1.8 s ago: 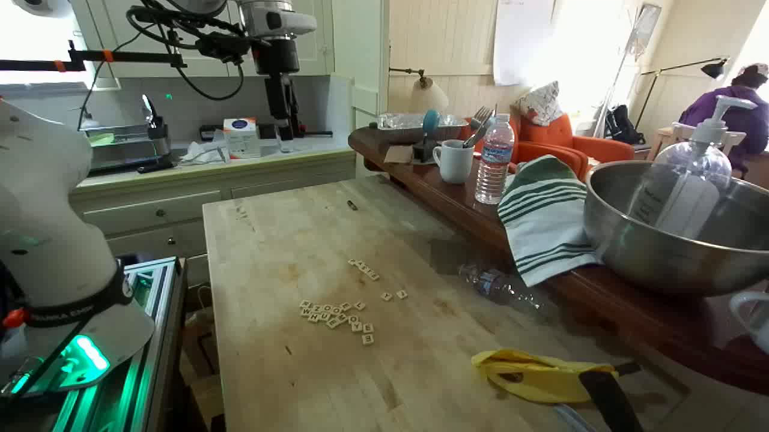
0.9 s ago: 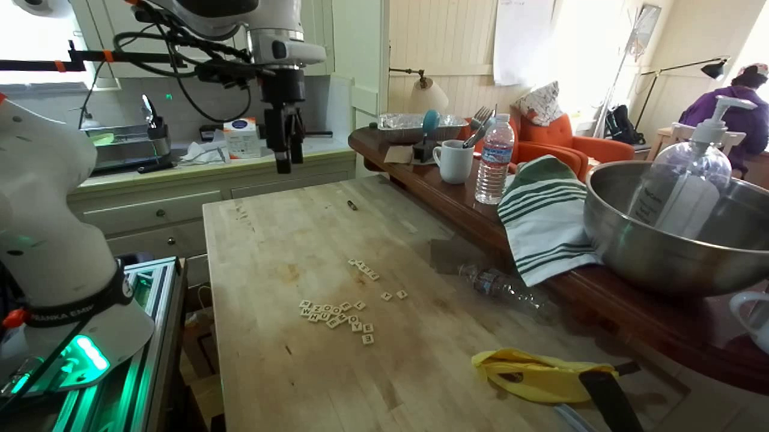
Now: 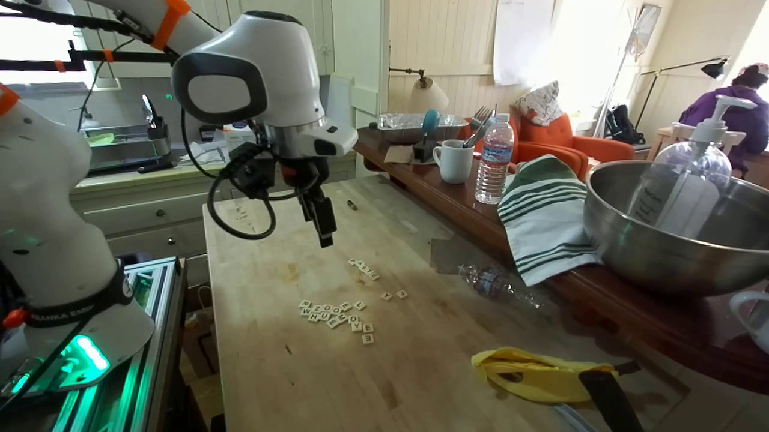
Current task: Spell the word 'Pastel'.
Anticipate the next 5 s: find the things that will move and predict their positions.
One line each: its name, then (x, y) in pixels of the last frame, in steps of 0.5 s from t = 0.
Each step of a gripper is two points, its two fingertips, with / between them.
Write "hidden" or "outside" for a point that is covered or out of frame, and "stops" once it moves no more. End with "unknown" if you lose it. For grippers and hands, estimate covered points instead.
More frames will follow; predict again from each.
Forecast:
gripper: (327, 245)/(311, 221) (327, 264)/(307, 240) (334, 267)/(315, 243) (348, 286)/(329, 264) (344, 294)/(337, 286) (351, 295)/(350, 295) (356, 297)/(355, 297) (356, 297)/(356, 297) (358, 297)/(358, 297) (359, 300)/(359, 300) (360, 303)/(360, 303)

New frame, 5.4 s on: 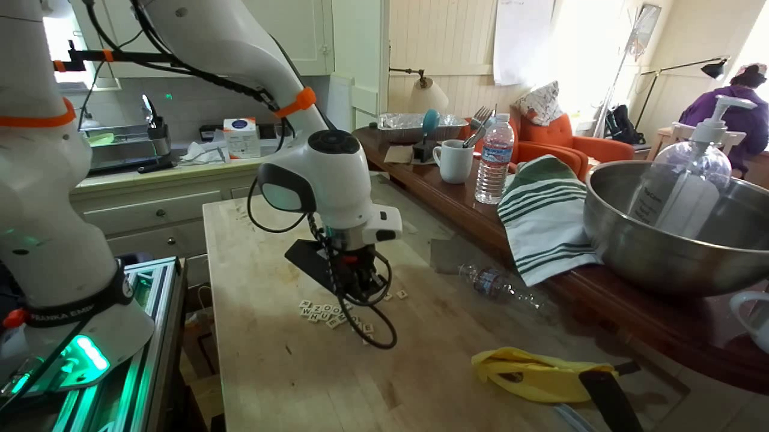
gripper: (364, 299)/(363, 299) (369, 294)/(369, 294) (374, 290)/(374, 289) (376, 286)/(376, 286) (376, 282)/(376, 282) (378, 279)/(378, 279) (378, 278)/(378, 278) (378, 278)/(378, 278) (379, 277)/(378, 277) (380, 273)/(380, 273) (382, 269)/(376, 265)

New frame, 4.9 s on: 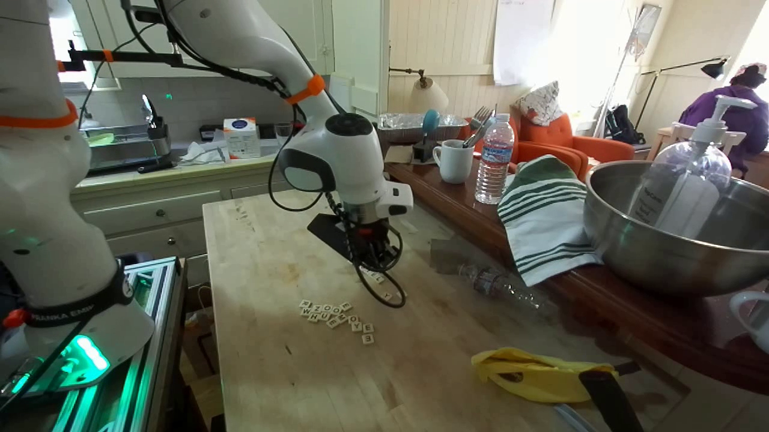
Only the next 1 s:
gripper: (381, 270)/(377, 267) (380, 268)/(360, 256) (374, 266)/(348, 249)

